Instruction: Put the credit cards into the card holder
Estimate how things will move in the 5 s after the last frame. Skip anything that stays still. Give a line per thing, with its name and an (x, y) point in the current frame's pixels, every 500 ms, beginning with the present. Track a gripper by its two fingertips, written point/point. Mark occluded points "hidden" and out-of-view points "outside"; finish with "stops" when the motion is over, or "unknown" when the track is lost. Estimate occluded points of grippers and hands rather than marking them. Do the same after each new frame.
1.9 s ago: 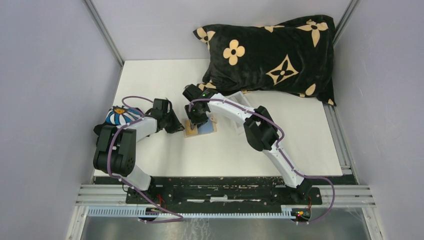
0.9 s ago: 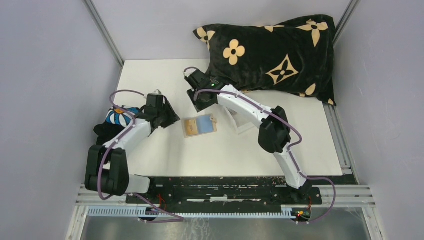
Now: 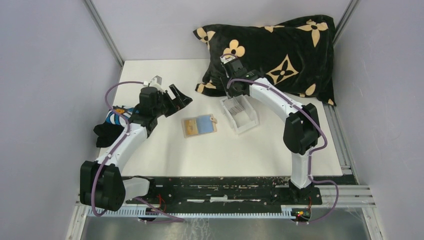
clear plastic tray: (239, 113) (239, 113) (239, 113) (239, 113) (239, 115) (235, 117) (230, 119) (227, 119) stops
silver card with black stripe: (235, 108) (235, 108) (235, 108) (235, 108) (235, 109) (231, 110) (227, 111) (226, 108) (229, 100) (226, 98) (217, 116)
robot's left gripper: (179, 107)/(191, 100) (183, 108)/(195, 102) (194, 110)/(206, 105) (209, 111)/(221, 107) (215, 112)/(226, 109) (215, 114)/(225, 112) (214, 114)/(225, 112) (212, 114)/(224, 112) (209, 105)/(222, 103) (203, 98)/(213, 96) (211, 106)/(216, 107)
robot's right gripper: (231, 94)/(241, 90) (231, 97)/(240, 95) (229, 99)/(238, 98) (229, 101)/(238, 101) (230, 103)/(237, 103) (229, 104)/(232, 104) (225, 103)/(226, 103) (230, 101)/(230, 101) (234, 97)/(234, 97) (229, 95)/(229, 95) (221, 109)/(221, 109)

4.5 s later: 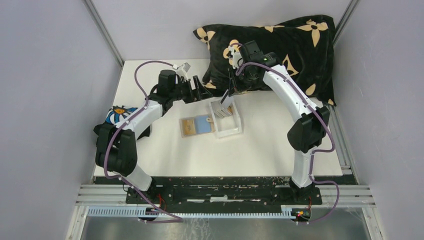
clear plastic tray: (225, 118) (225, 118) (225, 118) (225, 118) (225, 118) (226, 118) (228, 118) (232, 116) stops
silver card with black stripe: (226, 98) (217, 116) (215, 115) (213, 114) (207, 112) (199, 120) (193, 126) stops
robot's left gripper: (203, 98)/(213, 96) (211, 106)/(216, 107) (211, 112)/(214, 113) (212, 112)/(212, 112) (207, 109)/(207, 109) (194, 118)/(194, 118) (189, 126)/(189, 126) (190, 123)/(190, 123) stops
robot's right gripper: (228, 95)/(228, 95) (221, 109)/(221, 109) (218, 107)/(218, 107) (218, 106)/(218, 106) (218, 104)/(222, 104) (206, 112)/(206, 112) (209, 119)/(209, 119) (215, 115)/(215, 115) stops

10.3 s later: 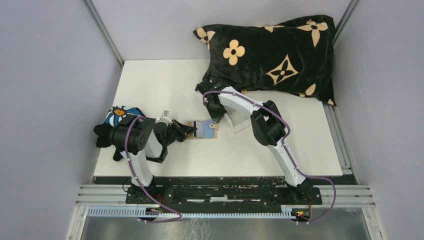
robot's right gripper: (218, 122)/(218, 122) (217, 122)/(217, 122) (217, 122)/(217, 122) (217, 122)/(217, 122) (217, 122)/(217, 122) (216, 123)/(216, 123) (220, 122)/(222, 121) (225, 131)/(226, 130) (222, 132)/(222, 132) stops

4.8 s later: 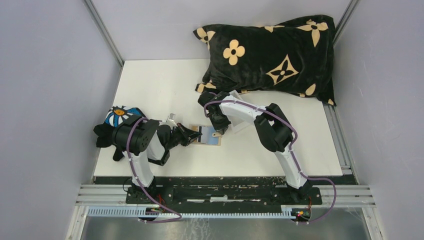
robot's left gripper: (202, 133)/(202, 133) (205, 136)/(206, 135) (207, 135)/(211, 133) (207, 136)/(213, 133) (197, 138)/(206, 136) (196, 137)/(204, 134) (195, 140)/(203, 138) (198, 141)/(206, 139) (199, 140)/(207, 139) (194, 133)/(203, 130) (190, 122)/(204, 119)
robot's right gripper: (222, 133)/(222, 133) (222, 133)/(222, 133) (222, 133)/(222, 133) (221, 133)/(221, 133) (218, 134)/(218, 134) (216, 133)/(216, 133) (215, 133)/(215, 133) (215, 133)/(215, 133) (215, 133)/(215, 133) (210, 125)/(214, 123) (210, 86)/(227, 81)

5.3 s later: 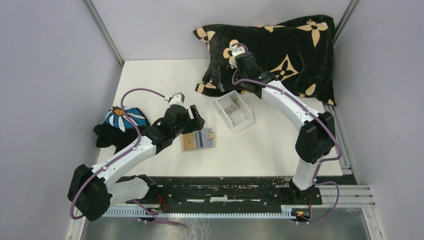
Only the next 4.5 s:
robot's left gripper: (189, 124)/(203, 121) (189, 124)/(204, 121) (190, 125)/(204, 122) (191, 125)/(205, 122) (200, 117)/(214, 115) (206, 117)/(220, 115) stops
robot's right gripper: (220, 86)/(236, 82) (231, 92)/(245, 90) (225, 96)/(237, 94) (224, 101)/(235, 100) (225, 101)/(233, 101) (225, 101)/(230, 101) (225, 100)/(228, 100) (225, 99)/(226, 99) (226, 98)/(226, 98) (228, 97)/(228, 97)

